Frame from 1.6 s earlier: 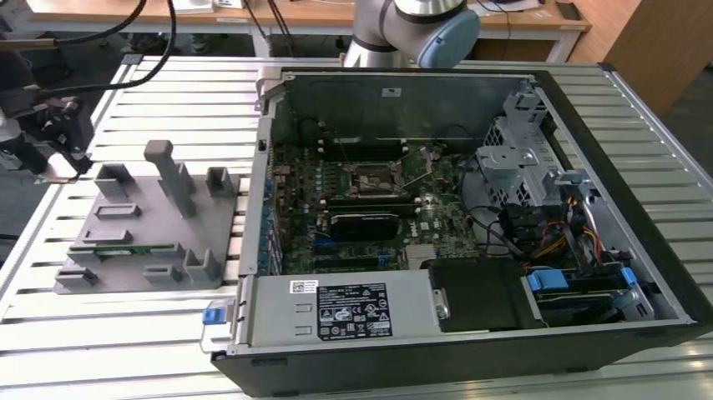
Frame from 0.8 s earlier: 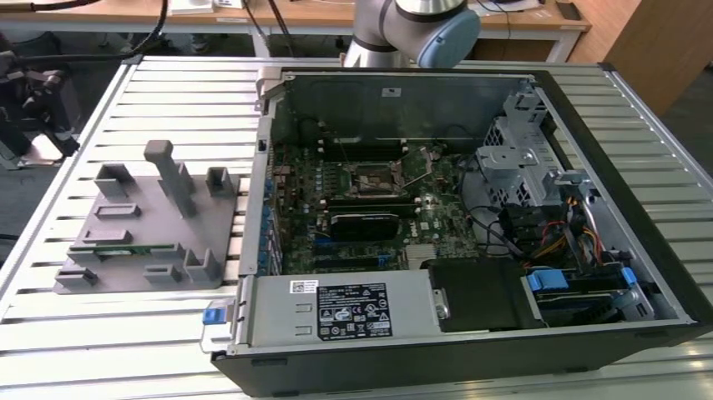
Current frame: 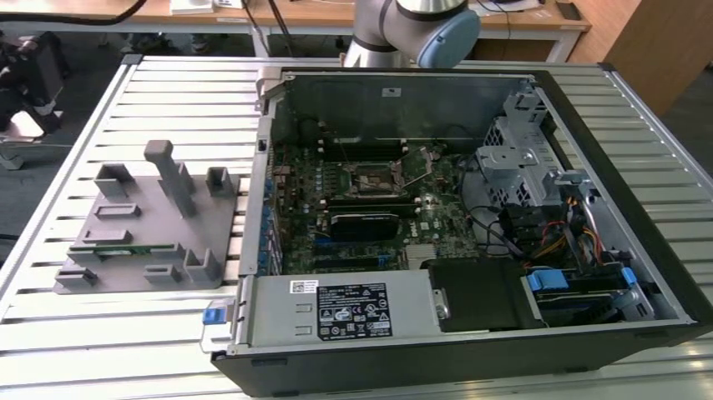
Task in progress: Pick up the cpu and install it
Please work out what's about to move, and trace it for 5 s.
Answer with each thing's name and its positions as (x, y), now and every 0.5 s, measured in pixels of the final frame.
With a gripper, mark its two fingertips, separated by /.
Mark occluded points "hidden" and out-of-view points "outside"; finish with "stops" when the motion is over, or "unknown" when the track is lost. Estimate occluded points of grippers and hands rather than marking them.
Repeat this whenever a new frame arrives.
square silver CPU chip: (22, 127) (18, 122) (18, 117) (36, 117) (60, 117) (84, 117) (106, 117) (119, 110) (129, 105) (138, 103) (157, 103)
gripper: (58, 136)/(17, 135) (51, 126)/(8, 125) (53, 126)/(10, 125) (73, 126)/(30, 125) (95, 126)/(53, 125) (117, 126)/(75, 126) (138, 126)/(97, 125) (149, 119)/(109, 118) (162, 117)/(122, 116) (168, 113)/(128, 112) (182, 112)/(142, 111)

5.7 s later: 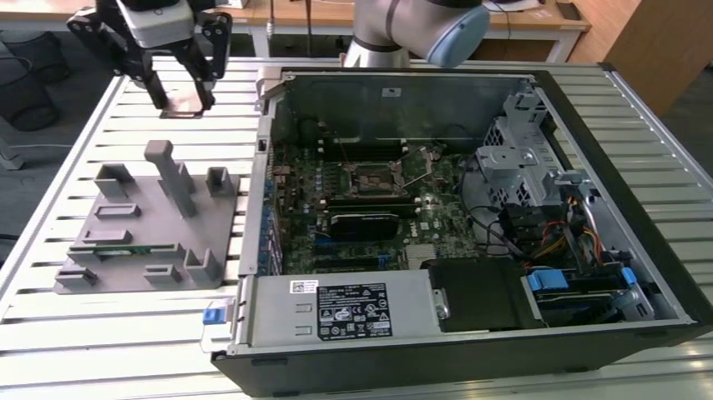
square silver CPU chip: (183, 102) (203, 102) (216, 102) (226, 102) (245, 102) (265, 101) (283, 100) (301, 99) (316, 98) (329, 97) (339, 96)
gripper: (210, 112)/(171, 111) (230, 112)/(191, 111) (243, 112)/(204, 111) (251, 112)/(213, 110) (269, 111)/(232, 110) (288, 111)/(251, 109) (306, 109)/(269, 108) (321, 108)/(285, 107) (337, 107)/(301, 106) (348, 106)/(312, 104) (357, 105)/(322, 103)

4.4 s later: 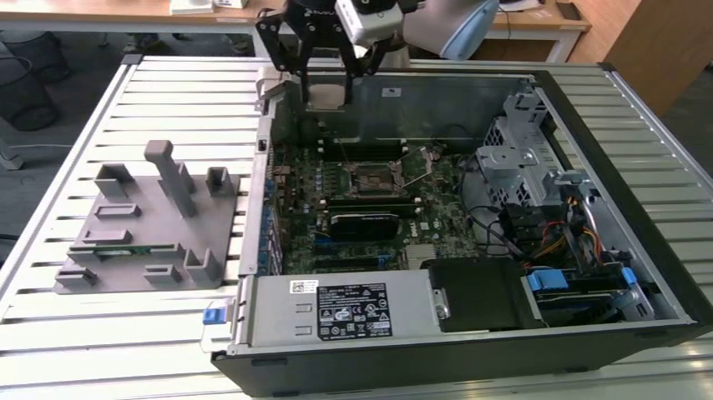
square silver CPU chip: (326, 97) (337, 96) (348, 96) (362, 96) (371, 96) (378, 96) (381, 96) stops
gripper: (345, 106)/(310, 105) (355, 105)/(320, 104) (366, 104)/(331, 103) (380, 104)/(345, 103) (390, 104)/(355, 103) (395, 104)/(361, 102) (400, 104)/(365, 102) stops

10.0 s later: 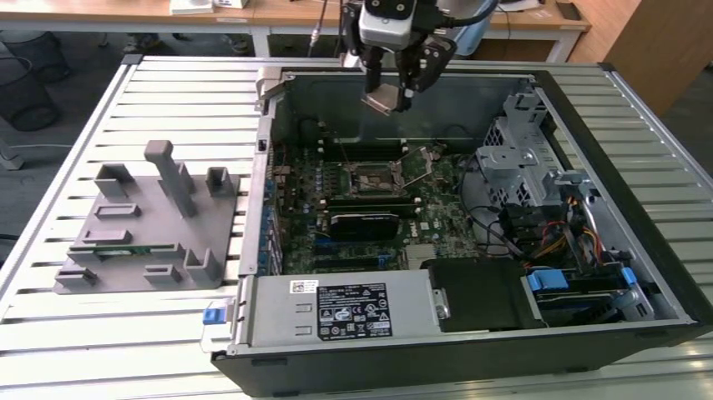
square silver CPU chip: (384, 99) (384, 100) (384, 100) (384, 101) (384, 102) (384, 103) (384, 105) (384, 107) (385, 108) stops
gripper: (400, 114)/(374, 98) (399, 116)/(375, 99) (398, 117)/(377, 99) (398, 118)/(378, 99) (396, 119)/(379, 100) (395, 121)/(380, 101) (394, 124)/(382, 103) (392, 126)/(383, 104) (391, 125)/(384, 104) (390, 127)/(383, 106) (388, 132)/(382, 111)

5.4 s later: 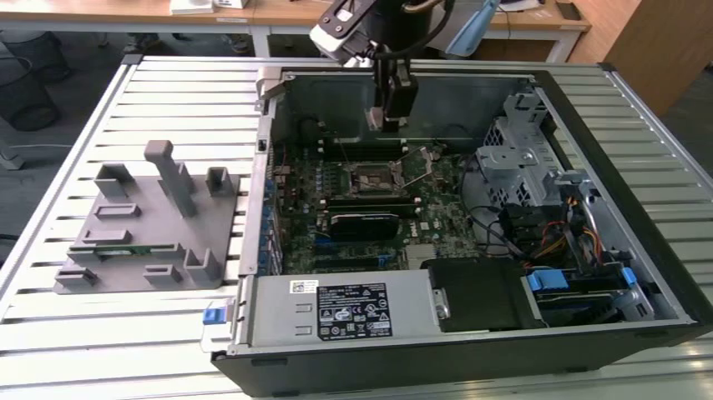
square silver CPU chip: (384, 118) (384, 121) (384, 123) (384, 127) (384, 130) (383, 133) (383, 136) (382, 140) (382, 144) (381, 148) (381, 150)
gripper: (388, 136)/(382, 115) (388, 138)/(382, 117) (388, 141)/(382, 120) (387, 145)/(381, 124) (387, 148)/(381, 127) (386, 150)/(381, 129) (385, 153)/(381, 133) (385, 157)/(380, 137) (384, 161)/(379, 141) (383, 165)/(379, 145) (383, 169)/(378, 149)

